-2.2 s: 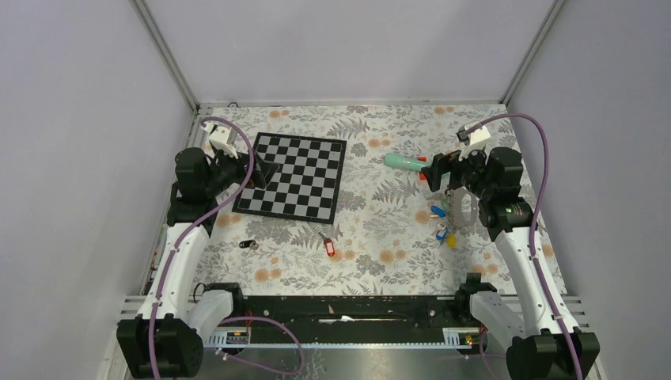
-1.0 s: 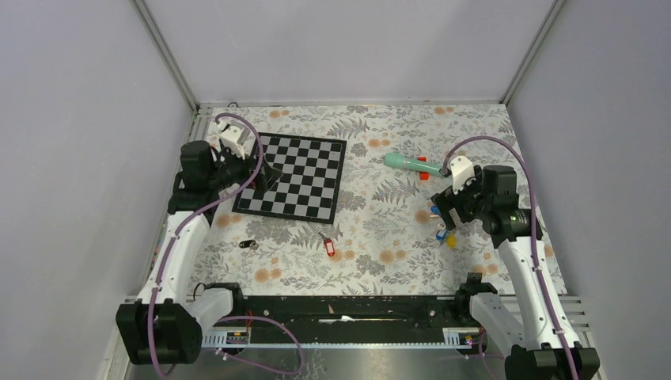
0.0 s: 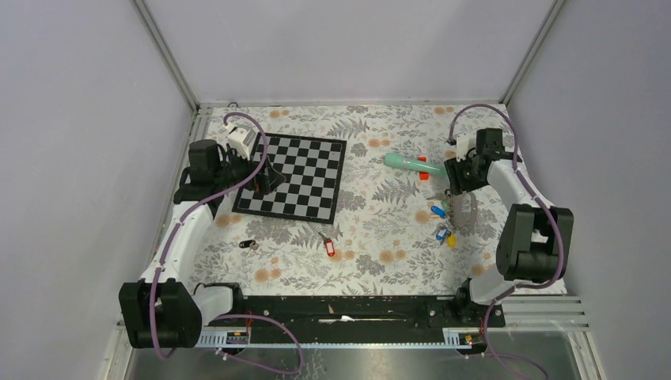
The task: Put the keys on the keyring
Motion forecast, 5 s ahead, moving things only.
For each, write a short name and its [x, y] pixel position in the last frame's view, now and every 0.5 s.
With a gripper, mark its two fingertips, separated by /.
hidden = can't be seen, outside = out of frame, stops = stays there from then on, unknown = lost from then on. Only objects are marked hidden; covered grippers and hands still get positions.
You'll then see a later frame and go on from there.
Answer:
large metal keyring with tagged keys: [454, 217] [454, 217] [448, 218] [437, 224] [427, 232] [427, 231] [427, 231] [427, 231] [426, 231] [422, 227] [407, 213]
robot's left gripper: [263, 169]/[285, 177] [264, 169]/[285, 178] [264, 169]/[285, 178] [264, 169]/[285, 178] [264, 169]/[285, 178] [264, 169]/[285, 178] [264, 169]/[285, 178] [264, 169]/[285, 178] [264, 169]/[285, 178] [269, 170]/[290, 180] [331, 172]/[341, 188]
robot's right gripper: [452, 192]/[466, 187] [453, 192]/[461, 190] [448, 192]/[449, 192] [415, 211]/[416, 210] [419, 207]/[425, 202] [413, 201]/[422, 195] [410, 203]/[416, 199] [410, 203]/[414, 201] [410, 203]/[410, 203] [402, 201]/[402, 201] [387, 175]/[387, 175]

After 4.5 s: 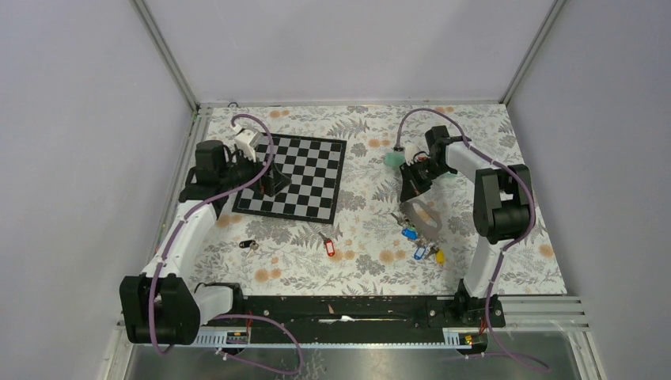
large metal keyring with tagged keys: [421, 227] [406, 212] [390, 197] [379, 181] [379, 184] [382, 184] [381, 187] [381, 190] [382, 187] [378, 180] [373, 204]
robot's left gripper: [271, 170]/[291, 180] [334, 170]/[344, 186] [364, 152]/[368, 160] [380, 148]/[381, 152] [383, 148]/[384, 151] [381, 155]/[382, 158] [379, 152]/[380, 154] [379, 152]/[380, 153] [382, 153]/[382, 153] [380, 155]/[380, 155] [378, 181]/[378, 181]
robot's right gripper: [401, 200]/[401, 200] [386, 174]/[386, 174] [383, 149]/[383, 149] [384, 149]/[384, 149] [384, 151]/[384, 151] [384, 151]/[384, 151] [384, 151]/[384, 151] [384, 151]/[384, 151] [384, 152]/[384, 152] [384, 156]/[384, 154] [383, 168]/[384, 160]

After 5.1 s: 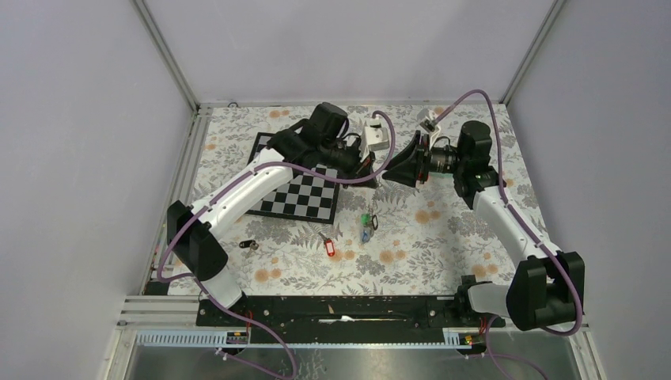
large metal keyring with tagged keys: [371, 214] [373, 199] [373, 201] [374, 204] [376, 208] [376, 209] [375, 201] [368, 179] [373, 194] [370, 187] [369, 184]
robot's left gripper: [377, 185]/[377, 185] [376, 185]/[376, 185] [377, 187]/[377, 187] [379, 187]/[379, 187] [378, 187]/[378, 187] [372, 179]/[373, 190] [361, 161]/[363, 175] [369, 162]/[369, 165] [372, 163]/[372, 163] stops
robot's right gripper: [382, 175]/[383, 166] [378, 193]/[379, 184] [377, 193]/[377, 186] [378, 189]/[378, 183] [378, 187]/[378, 187] [376, 181]/[376, 181] [374, 166]/[374, 166] [373, 160]/[373, 160] stops

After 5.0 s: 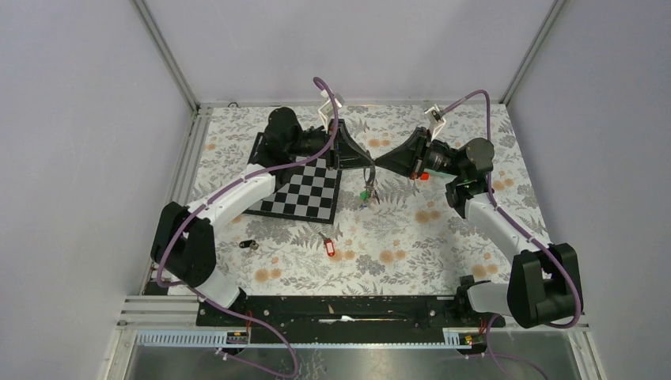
large metal keyring with tagged keys: [369, 184] [374, 198] [370, 209] [370, 205] [370, 206] [370, 208] [370, 202] [370, 194] [370, 192] [370, 193] [370, 200]
robot's left gripper: [375, 164]/[375, 164] [376, 173]/[376, 173] [373, 187]/[373, 187] [374, 187]/[374, 187] [374, 188]/[374, 188] [371, 180]/[372, 189] [360, 161]/[362, 172] [365, 158]/[366, 170] [371, 163]/[371, 169] [374, 168]/[374, 168] [375, 173]/[375, 173]
robot's right gripper: [374, 160]/[374, 160] [376, 172]/[377, 165] [378, 186]/[378, 176] [375, 187]/[374, 181] [375, 188]/[374, 185] [373, 182]/[373, 182] [373, 170]/[373, 170] [374, 165]/[374, 165] [374, 164]/[374, 164] [375, 165]/[375, 165] [375, 173]/[376, 167]

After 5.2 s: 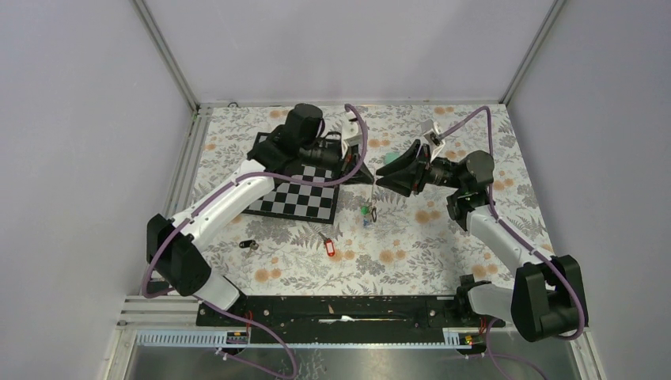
large metal keyring with tagged keys: [370, 205] [365, 215] [368, 213] [368, 211] [366, 215] [367, 212] [368, 209] [361, 216] [353, 223] stops
robot's left gripper: [374, 181]/[374, 181] [370, 191]/[370, 191] [371, 193]/[371, 193] [371, 194]/[371, 194] [367, 189]/[367, 194] [369, 184]/[368, 193] [369, 187]/[369, 190] [370, 189]/[370, 189] [358, 197]/[358, 197] [353, 206]/[353, 206] [357, 205]/[357, 205]
robot's right gripper: [376, 180]/[376, 171] [376, 194]/[375, 186] [371, 196]/[371, 190] [371, 195]/[371, 194] [371, 191]/[371, 191] [371, 188]/[371, 188] [370, 188]/[370, 188] [371, 188]/[371, 187] [377, 199]/[378, 185] stops

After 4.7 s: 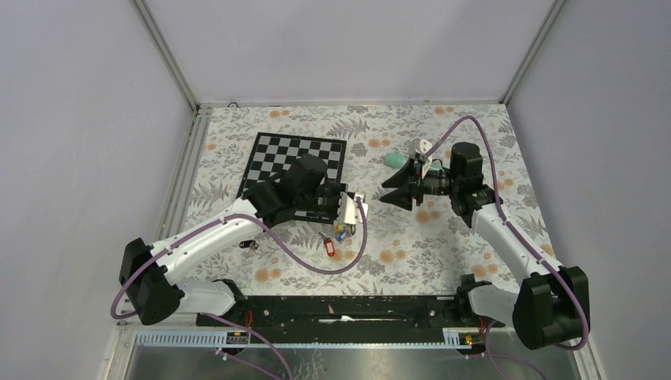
large metal keyring with tagged keys: [347, 226] [358, 225] [369, 225] [370, 224] [370, 224] [368, 219] [365, 213] [366, 211] [366, 214] [366, 215] [367, 205]
robot's left gripper: [354, 204]/[354, 204] [366, 205]/[366, 205] [373, 206]/[373, 206] [375, 205]/[375, 205] [375, 204]/[375, 204] [363, 184]/[364, 192] [368, 183]/[368, 191] [370, 186]/[370, 192] stops
robot's right gripper: [380, 198]/[382, 185] [379, 200]/[380, 187] [377, 206]/[377, 195] [375, 206]/[375, 199] [375, 202]/[375, 202] [371, 191]/[371, 191] [371, 187]/[371, 187] [370, 187]/[370, 187] [371, 187]/[371, 187] [371, 187]/[371, 187] [372, 193]/[373, 182]

